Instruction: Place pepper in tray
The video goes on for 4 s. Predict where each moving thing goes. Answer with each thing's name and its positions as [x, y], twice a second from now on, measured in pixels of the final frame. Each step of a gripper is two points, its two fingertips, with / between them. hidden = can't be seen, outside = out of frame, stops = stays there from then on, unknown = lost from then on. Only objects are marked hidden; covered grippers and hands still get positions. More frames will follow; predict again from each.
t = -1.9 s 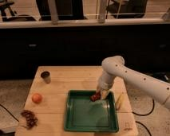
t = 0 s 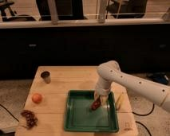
dark red pepper: [96, 104] [96, 105] [98, 106] [103, 108] stops
robot's right gripper: [101, 106]/[95, 102] [106, 110]/[91, 100] [106, 111]/[90, 101] [102, 110]/[93, 104] stops

